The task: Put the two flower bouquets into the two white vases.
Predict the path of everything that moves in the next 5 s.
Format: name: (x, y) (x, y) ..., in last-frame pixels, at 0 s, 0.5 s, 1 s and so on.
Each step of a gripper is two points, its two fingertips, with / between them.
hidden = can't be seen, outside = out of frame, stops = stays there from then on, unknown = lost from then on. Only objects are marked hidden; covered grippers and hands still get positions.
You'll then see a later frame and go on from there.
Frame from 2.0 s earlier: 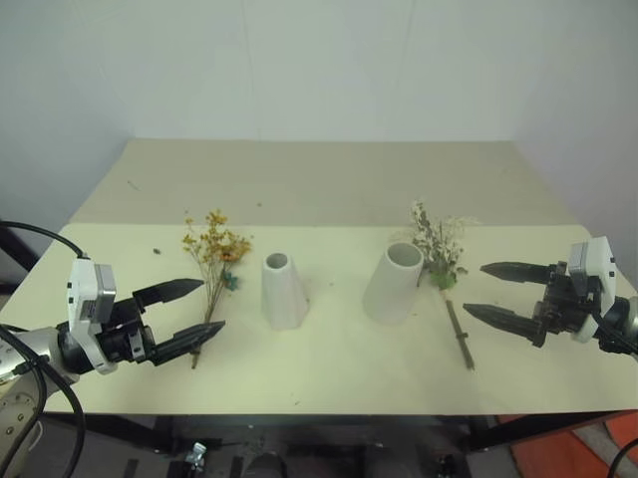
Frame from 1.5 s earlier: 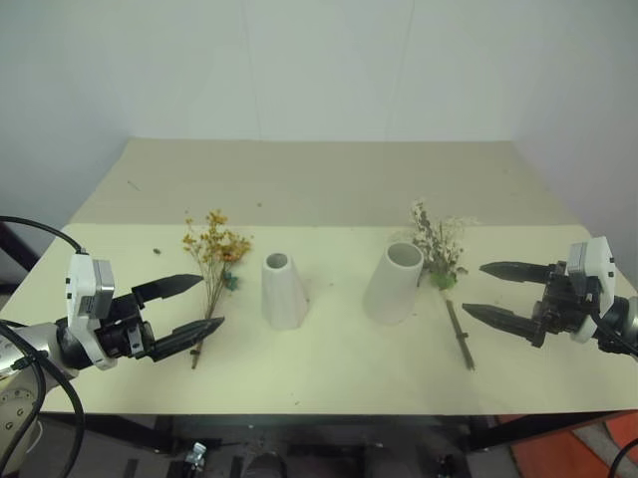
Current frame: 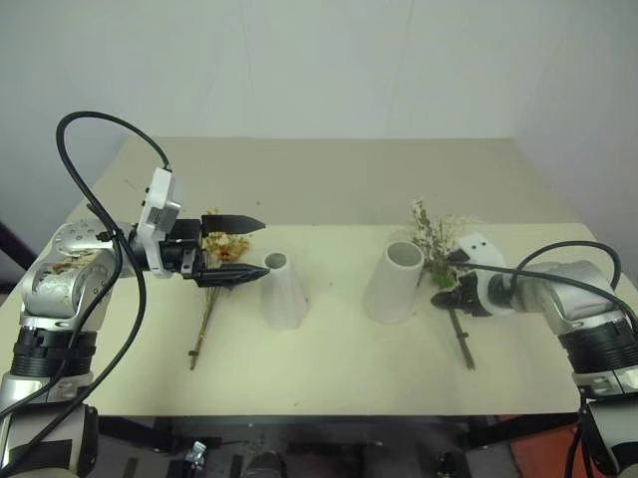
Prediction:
pink and white flower bouquet: (442, 267) (471, 179) (501, 91) (500, 62) (471, 87) (447, 120) (427, 147) (411, 167) (381, 202) (387, 199) (386, 196)
left gripper: (266, 225)/(270, 270) (269, 220)/(274, 263) (272, 214)/(277, 256) (273, 210)/(279, 252) (273, 211)/(278, 253) (273, 212)/(278, 254) (272, 212)/(277, 254) (270, 212)/(276, 255) (255, 227)/(263, 267) (196, 248)/(221, 280) (199, 267)/(226, 294)
right gripper: (446, 258)/(431, 301) (456, 191)/(444, 218) (467, 124)/(458, 136) (454, 114)/(447, 117) (426, 159)/(420, 163) (406, 191)/(399, 195) (400, 212)/(389, 221) (419, 221)/(388, 248) (422, 253)/(402, 290) (429, 255)/(423, 304) (418, 250)/(406, 294)

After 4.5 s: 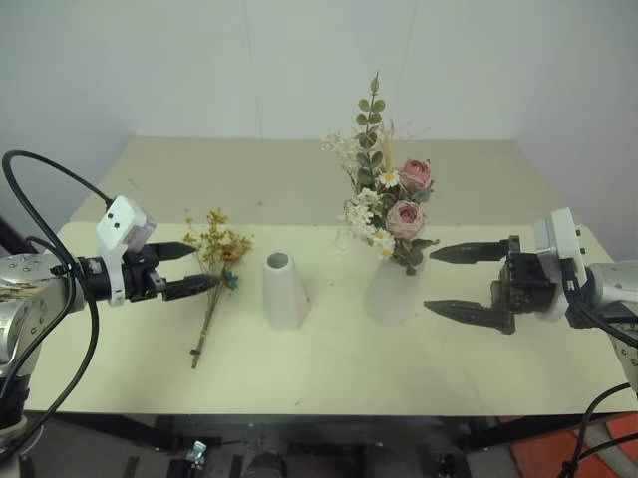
yellow flower bouquet: (213, 271) (213, 271) (213, 271) (213, 271) (213, 271) (213, 271) (216, 247) (222, 187) (229, 127) (234, 82) (247, 60)
left gripper: (196, 248)/(221, 280) (199, 267)/(226, 294) (201, 287)/(230, 309) (202, 295)/(232, 315) (201, 295)/(231, 315) (203, 297)/(232, 316) (209, 284)/(235, 300) (220, 240)/(237, 250) (231, 196)/(239, 201) (241, 163)/(245, 166) (258, 148)/(262, 151)
right gripper: (429, 255)/(423, 304) (418, 250)/(406, 294) (408, 244)/(389, 285) (413, 228)/(386, 262) (425, 227)/(407, 263) (428, 248)/(420, 293) (418, 252)/(412, 300) (417, 252)/(409, 300) (416, 252)/(406, 301) (415, 255)/(405, 305) (414, 258)/(406, 309)

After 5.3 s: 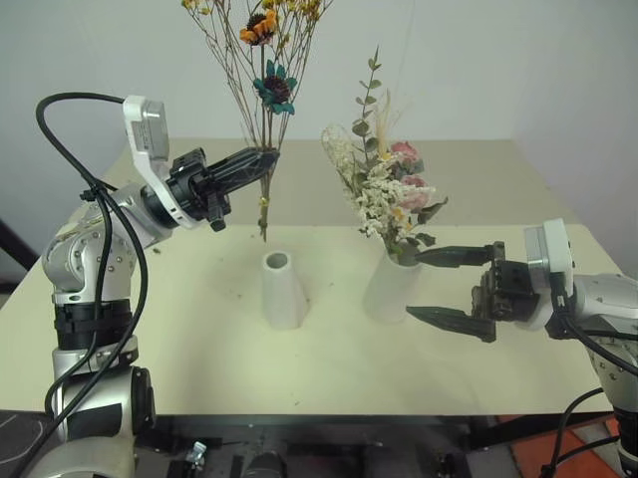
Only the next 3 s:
yellow flower bouquet: (264, 61) (277, 88) (274, 112) (271, 135) (272, 152) (273, 170) (273, 187)
left gripper: (276, 150)/(280, 153) (286, 169)/(290, 173) (285, 189)/(289, 193) (284, 209)/(288, 213) (270, 224)/(277, 235) (253, 241)/(262, 261) (236, 257)/(248, 286)

